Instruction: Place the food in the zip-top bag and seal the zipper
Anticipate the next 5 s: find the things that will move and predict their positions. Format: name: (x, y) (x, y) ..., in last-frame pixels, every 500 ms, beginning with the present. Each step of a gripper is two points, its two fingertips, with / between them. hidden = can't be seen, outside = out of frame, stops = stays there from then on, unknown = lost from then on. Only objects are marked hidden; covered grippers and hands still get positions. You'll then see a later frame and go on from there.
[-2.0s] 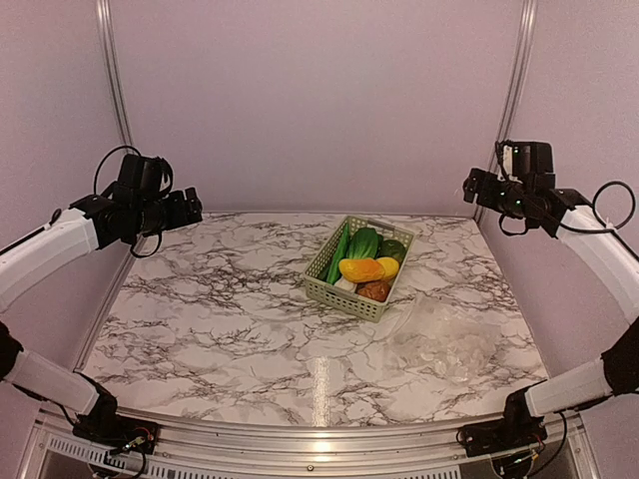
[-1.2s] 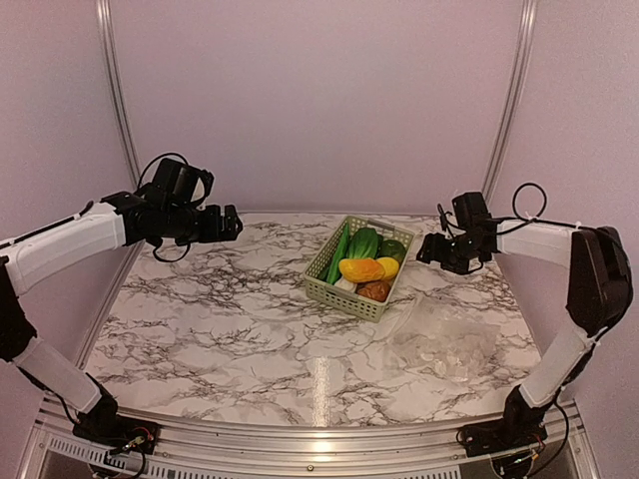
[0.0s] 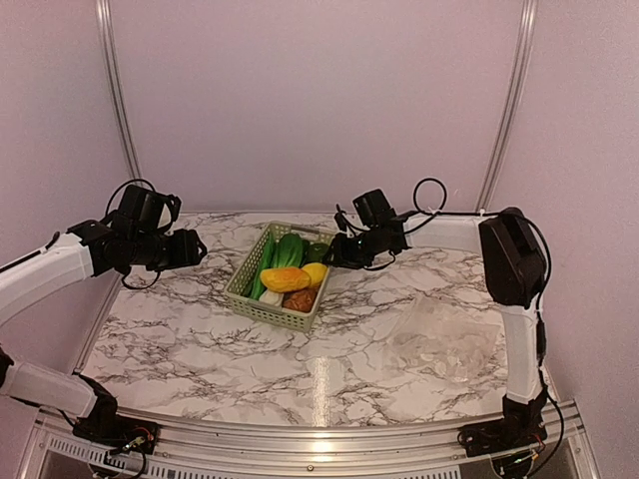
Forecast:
pale green perforated basket: (282, 278) (266, 283) stops
clear zip-top bag: (440, 339) (440, 339) (440, 339) (434, 330) (398, 280) (381, 262) (375, 263) (373, 259) (367, 257) (382, 249) (422, 224)
orange-yellow mango: (285, 279) (270, 287) stops
green and white bok choy: (283, 266) (266, 274) stops
yellow lemon: (313, 275) (296, 281) stops
reddish-brown potato: (300, 301) (285, 311) stops
dark green avocado: (318, 254) (302, 258) stops
slender bright green cucumber: (264, 266) (244, 276) stops
robot's left gripper: (182, 256)/(206, 251) (182, 263)/(207, 257) (208, 242)/(230, 234) (214, 252)/(235, 243) (223, 253)/(241, 243) (302, 215)/(321, 205) (331, 234)/(345, 228) (338, 227)/(338, 227) (343, 227)/(343, 227) (328, 227)/(351, 217) (232, 208)/(264, 193)
robot's right gripper: (323, 262)/(331, 264) (311, 256)/(331, 258) (385, 271)/(411, 272) (415, 311)/(434, 309) (396, 259)/(396, 259) (378, 229)/(378, 229) (368, 230)/(368, 230) (350, 238)/(363, 237) (381, 240)/(381, 239) (397, 221)/(397, 221) (439, 201)/(439, 201)

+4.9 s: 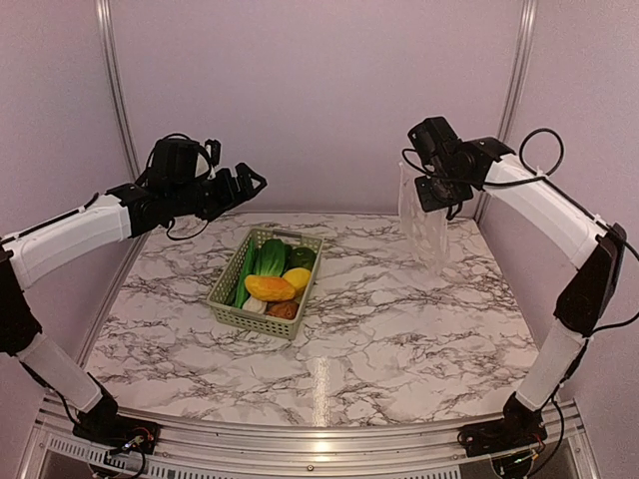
clear zip-top bag: (424, 220) (405, 259) (395, 265) (393, 266) (392, 266) (391, 268) (387, 271) (383, 275) (370, 265) (374, 256) (375, 253)
orange-yellow mango: (270, 287) (270, 287) (270, 287) (270, 287) (277, 289) (282, 285) (287, 268) (292, 250) (331, 262) (353, 260) (361, 254)
robot's left gripper: (238, 201)/(268, 184) (215, 229)/(246, 223) (237, 273)/(259, 268) (244, 287)/(265, 281) (258, 283)/(270, 279) (260, 285)/(278, 281) (275, 297)/(288, 298) (272, 270)/(283, 269) (323, 286)/(333, 284) (347, 273)/(358, 267) (360, 250)/(369, 240)
robot's right gripper: (439, 197)/(439, 197) (396, 239)/(396, 239) (380, 247)/(380, 247) (375, 248)/(375, 248) (375, 248)/(375, 248) (374, 248)/(374, 248) (374, 255)/(374, 255) (373, 255)/(373, 255) (360, 241)/(360, 241) (354, 239)/(354, 239) (357, 233)/(357, 233)

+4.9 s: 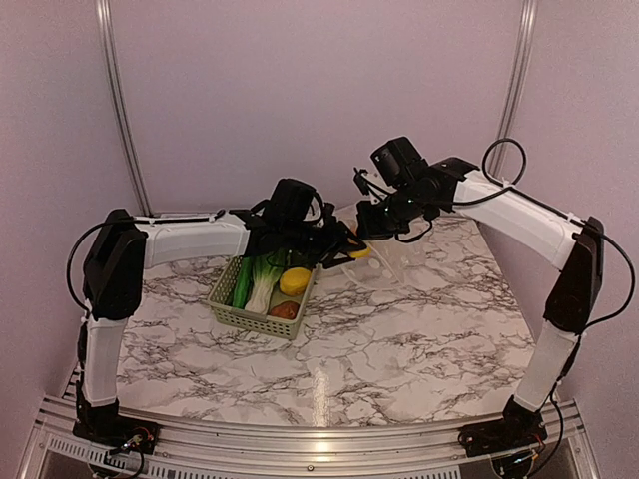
clear zip-top bag: (375, 250) (373, 260) (371, 260) (401, 239) (403, 246) (390, 266) (390, 267) (389, 269) (389, 269) (367, 261) (357, 259)
orange-yellow mango: (356, 245) (374, 280) (388, 291) (409, 260) (417, 259) (417, 273) (417, 273) (417, 273) (416, 275) (387, 280) (370, 285)
green and white bok choy: (266, 274) (266, 274) (266, 274) (266, 274) (266, 274) (265, 275) (265, 275) (265, 275) (259, 251) (275, 213) (310, 195)
slender bright green cucumber: (244, 276) (244, 276) (244, 276) (244, 276) (244, 276) (243, 277) (242, 277) (242, 278) (249, 282) (264, 286) (262, 285)
robot's left gripper: (354, 257)/(364, 247) (359, 253)/(376, 232) (346, 222)/(367, 196) (274, 216)/(305, 200) (255, 242)/(280, 237) (262, 249)/(286, 247) (263, 257)/(285, 257) (266, 262)/(282, 262) (268, 235)/(270, 235) (267, 173)/(268, 172) (301, 143)/(302, 143)
robot's right gripper: (357, 235)/(357, 235) (362, 225)/(362, 225) (388, 234)/(388, 234) (419, 204)/(419, 204) (410, 222)/(410, 222) (377, 243)/(377, 243) (375, 245)/(375, 245) (375, 249)/(375, 249) (373, 250)/(373, 250) (364, 232)/(364, 232) (355, 227)/(355, 227)

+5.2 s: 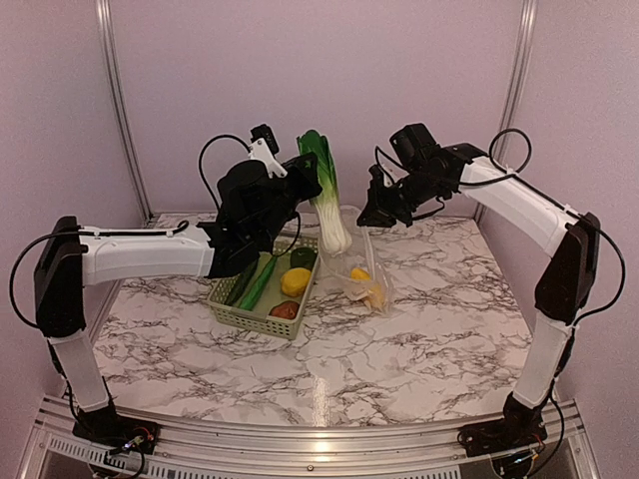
clear zip-top bag: (356, 259) (363, 256) (357, 250) (393, 252) (384, 254) (383, 252) (393, 256) (386, 265) (363, 269) (362, 281) (365, 275)
orange-yellow mango: (367, 287) (379, 282) (356, 281) (418, 262) (400, 270) (400, 257) (415, 263) (406, 281) (387, 285) (375, 312) (378, 307)
green and white bok choy: (323, 192) (347, 208) (348, 207) (359, 249) (340, 269) (351, 270) (363, 265) (357, 273) (350, 259) (364, 270) (364, 268)
robot's left gripper: (313, 157)/(314, 157) (342, 186)/(343, 186) (335, 176)/(336, 175) (325, 221)/(348, 205) (280, 235)/(305, 220) (299, 285)/(330, 273) (328, 259)/(335, 253) (342, 246)/(342, 246) (346, 220)/(346, 220) (359, 233)/(359, 233) (363, 233)/(370, 228)
robot's right gripper: (359, 223)/(359, 223) (370, 214)/(370, 214) (368, 206)/(368, 206) (366, 203)/(366, 203) (368, 210)/(368, 210) (366, 210)/(366, 210) (370, 213)/(370, 213) (369, 221)/(369, 221) (361, 223)/(361, 223) (352, 221)/(352, 221) (349, 215)/(349, 215)

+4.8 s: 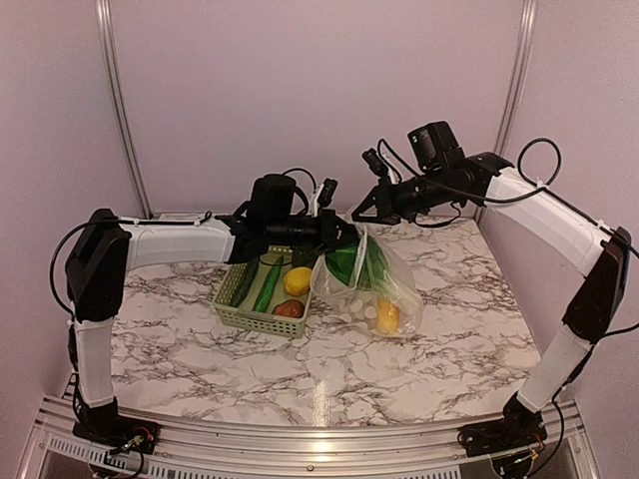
clear zip-top bag: (368, 280) (360, 266) (354, 261) (358, 260) (363, 253) (366, 237) (370, 242) (373, 246) (375, 250) stops
orange-yellow mango: (386, 314) (365, 296) (357, 297) (363, 297) (358, 288) (338, 267) (344, 273) (349, 279) (351, 282) (348, 279) (344, 277)
green and white bok choy: (369, 273) (357, 260) (350, 257) (353, 258) (359, 251) (369, 233) (374, 239) (379, 245) (382, 249) (381, 252) (381, 255)
robot's left gripper: (362, 238)/(362, 238) (347, 224)/(371, 211) (309, 198)/(339, 183) (306, 263)/(320, 258) (335, 265)/(335, 265) (366, 214)/(366, 214) (373, 230)/(373, 230) (369, 239)/(369, 239) (375, 222)/(375, 222) stops
robot's right gripper: (352, 217)/(352, 217) (369, 213)/(369, 213) (374, 214)/(374, 214) (373, 213)/(373, 213) (374, 215)/(377, 217) (409, 202)/(409, 202) (401, 225)/(411, 224) (398, 234)/(411, 237) (399, 235)/(409, 238) (397, 241)/(417, 248) (403, 252)/(419, 260)

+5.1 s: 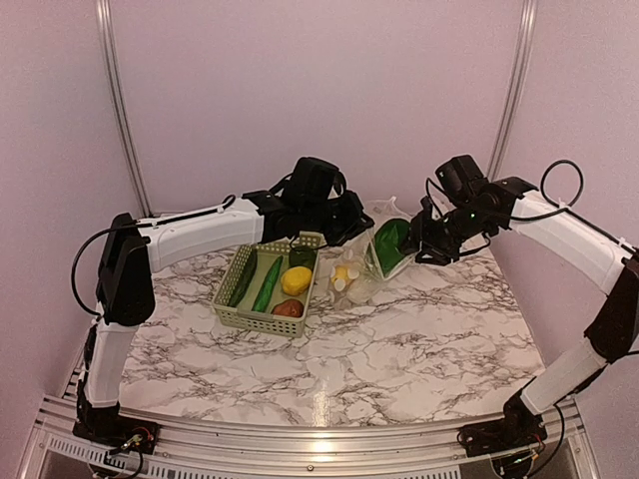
clear zip-top bag: (371, 252) (372, 250) (366, 248) (386, 245) (407, 242) (396, 260) (394, 269) (394, 270) (395, 270) (394, 274) (391, 274)
orange-yellow mango: (343, 276) (346, 278) (340, 273) (383, 266) (427, 259) (419, 281) (416, 287) (417, 287) (415, 290) (410, 296) (408, 297)
green and white bok choy: (380, 255) (380, 250) (377, 249) (392, 246) (408, 244) (393, 268) (390, 275) (392, 275) (393, 275) (393, 276) (389, 278)
robot's left gripper: (371, 224)/(371, 224) (365, 223)/(365, 223) (363, 217)/(363, 217) (363, 219)/(363, 219) (331, 208)/(360, 183) (314, 247)/(340, 230) (335, 269)/(347, 259) (352, 257)/(353, 257) (359, 252)/(359, 251) (353, 239)/(365, 229) (264, 179)/(305, 177)
robot's right gripper: (398, 250)/(415, 258) (408, 228)/(427, 240) (396, 249)/(408, 256) (392, 249)/(395, 251) (402, 187)/(402, 187) (395, 225)/(395, 225) (388, 234)/(388, 234) (388, 238)/(398, 237) (388, 227)/(402, 227) (399, 227)/(399, 227) (398, 220)/(398, 220)

